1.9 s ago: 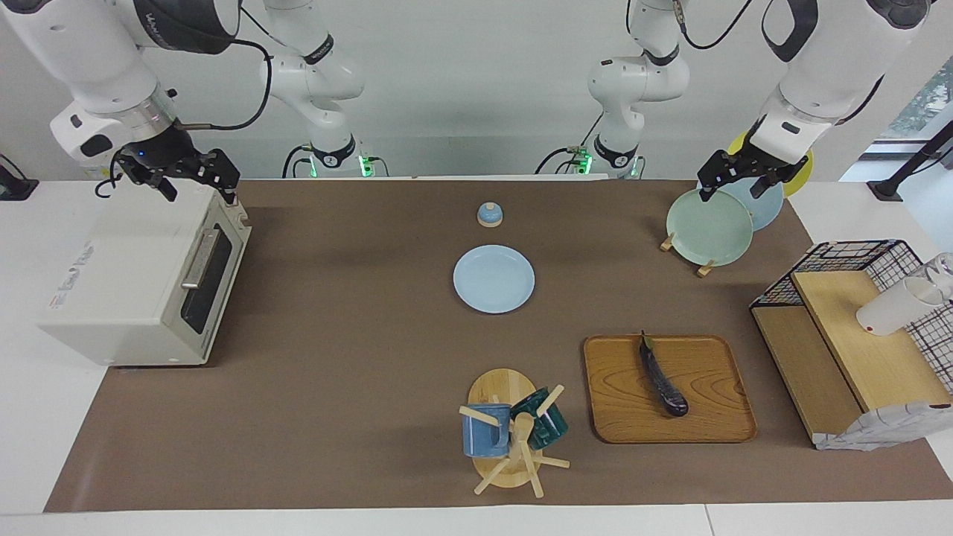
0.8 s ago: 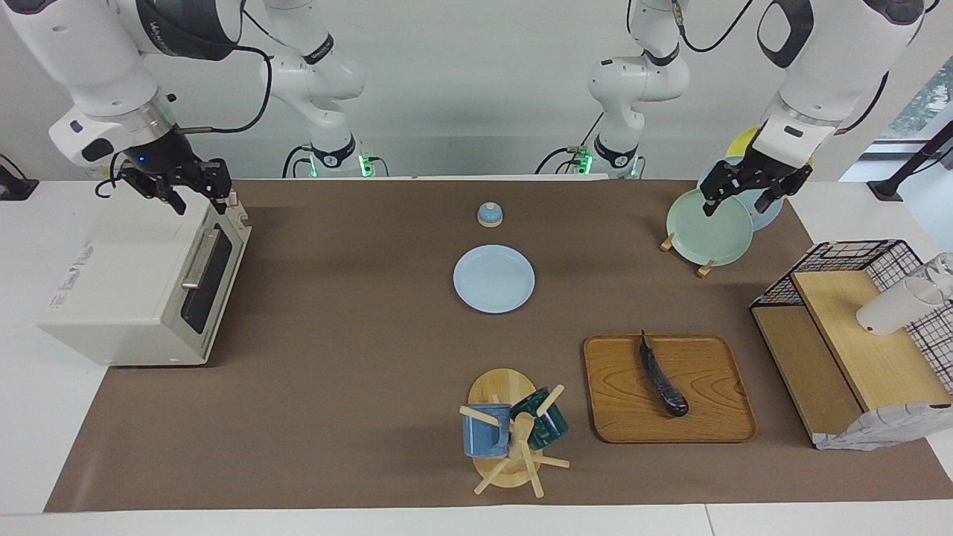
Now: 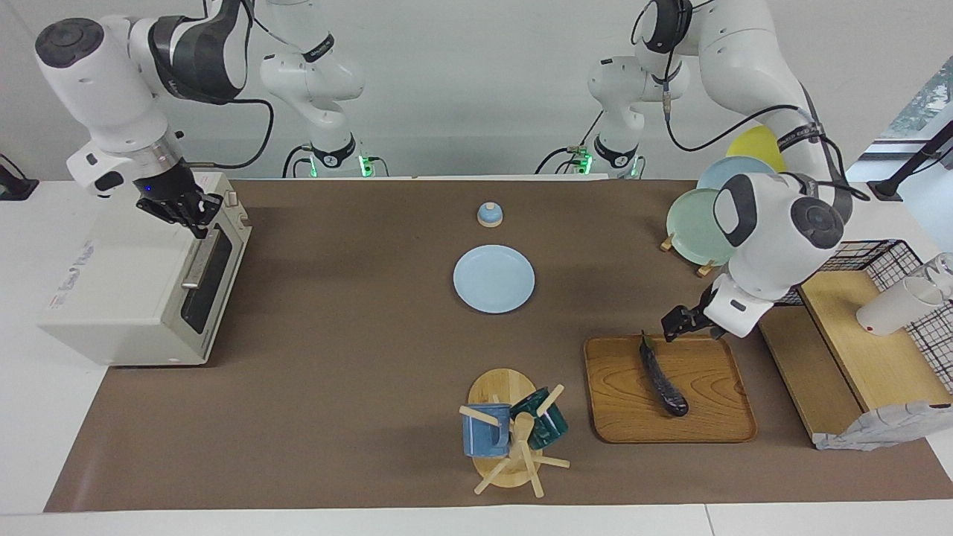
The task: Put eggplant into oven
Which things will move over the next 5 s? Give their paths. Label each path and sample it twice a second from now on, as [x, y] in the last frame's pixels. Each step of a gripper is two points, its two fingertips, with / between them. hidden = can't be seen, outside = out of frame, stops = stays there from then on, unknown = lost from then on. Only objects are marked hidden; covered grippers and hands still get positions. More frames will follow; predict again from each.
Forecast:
dark purple eggplant: [661, 378] [661, 378] [661, 378] [661, 378] [663, 377] [661, 367] [633, 332] [560, 300] [509, 288] [504, 287] [502, 286]
oven door with glass window: [210, 278] [210, 278] [210, 278] [216, 280] [234, 287] [251, 295] [258, 300] stops
robot's left gripper: [673, 338]/[716, 334] [654, 373]/[694, 368] [646, 377]/[686, 373] [645, 377]/[683, 372] [646, 378]/[670, 375] [652, 372]/[664, 371] [614, 322]/[626, 319] [517, 289]/[529, 287] [498, 290]/[509, 289] [490, 289]/[510, 287] [539, 281]/[579, 277]
robot's right gripper: [201, 235]/[202, 235] [195, 251]/[196, 251] [204, 260]/[204, 260] [215, 263]/[215, 263] [266, 279]/[266, 279] [293, 298]/[293, 298] [302, 309]/[302, 309] [335, 309]/[335, 309] [342, 304]/[358, 304] [353, 300]/[380, 298] [375, 293]/[402, 290]

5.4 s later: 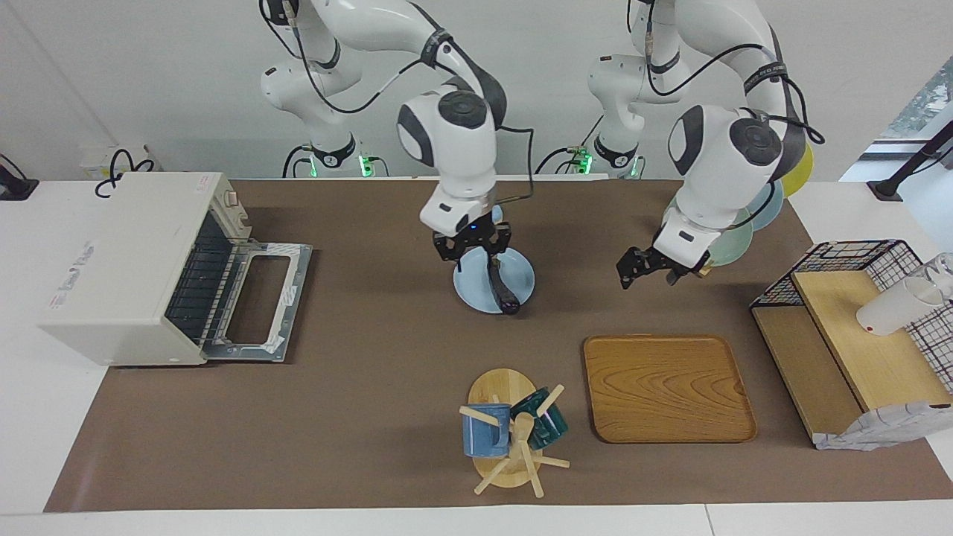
dark purple eggplant: [502, 286] [502, 286] [502, 286] [502, 286] [497, 284] [392, 287] [299, 289] [211, 291] [193, 283] [189, 281] [200, 280]
light blue plate: [493, 278] [493, 278] [493, 278] [493, 278] [489, 277] [402, 282] [312, 285] [224, 287] [209, 280] [205, 278] [214, 277]
robot's left gripper: [629, 287]/[670, 282] [692, 257]/[736, 255] [698, 210]/[743, 209] [707, 205]/[755, 202] stops
robot's right gripper: [456, 272]/[483, 269] [522, 279]/[542, 276] [517, 283]/[535, 279] [518, 279]/[535, 276] [513, 268]/[515, 268] [447, 276]/[448, 276] [298, 285]/[299, 285] [271, 280]/[272, 280] [246, 271]/[248, 271] stops

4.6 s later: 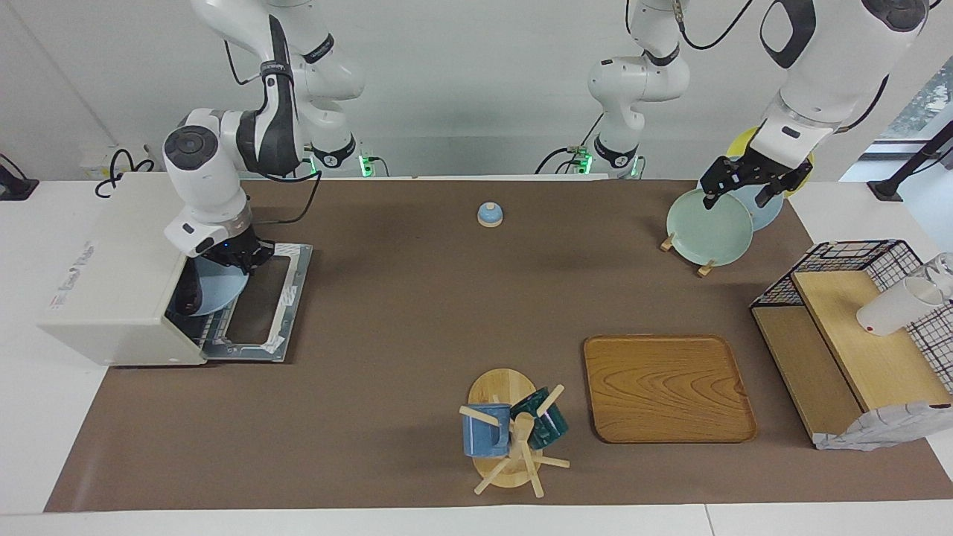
light blue plate: [205, 278] [214, 277] [213, 277] [213, 277] [213, 277] [213, 277] [199, 274] [180, 274] [172, 274] stops
oven door with glass window: [259, 301] [259, 301] [259, 301] [259, 301] [259, 301] [258, 301] [246, 292] [222, 282] [211, 279] stops
robot's right gripper: [246, 273]/[250, 273] [255, 273]/[262, 272] [321, 296]/[322, 296] [321, 306]/[321, 306] [303, 305]/[304, 305] [302, 304]/[302, 304] [279, 296]/[280, 296] [227, 276]/[228, 275] [201, 264]/[202, 263] [196, 235]/[211, 233] [177, 228]/[231, 223]

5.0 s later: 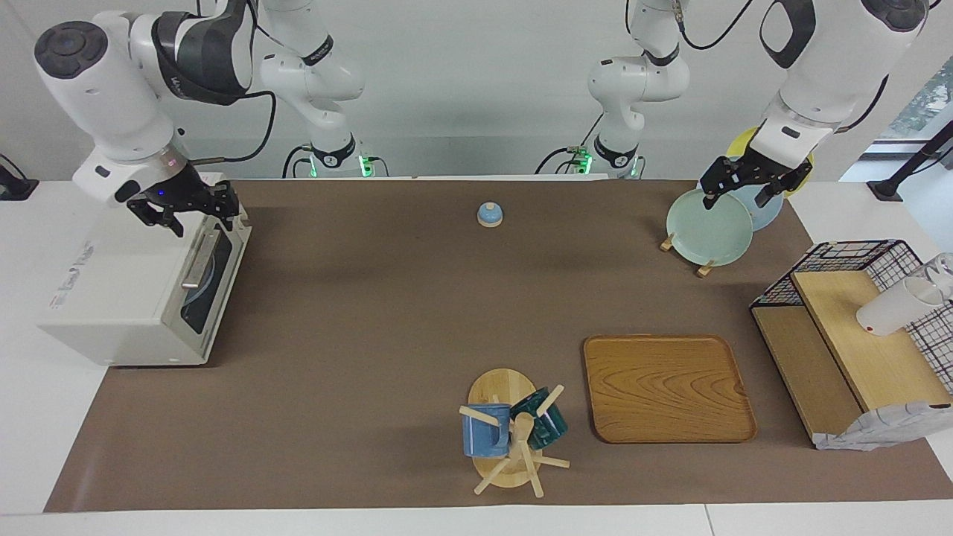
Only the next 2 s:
robot's right gripper: [177, 229]/[230, 225] [191, 222]/[247, 217] [187, 222]/[243, 217] [181, 216]/[238, 213] [189, 212]/[244, 210]

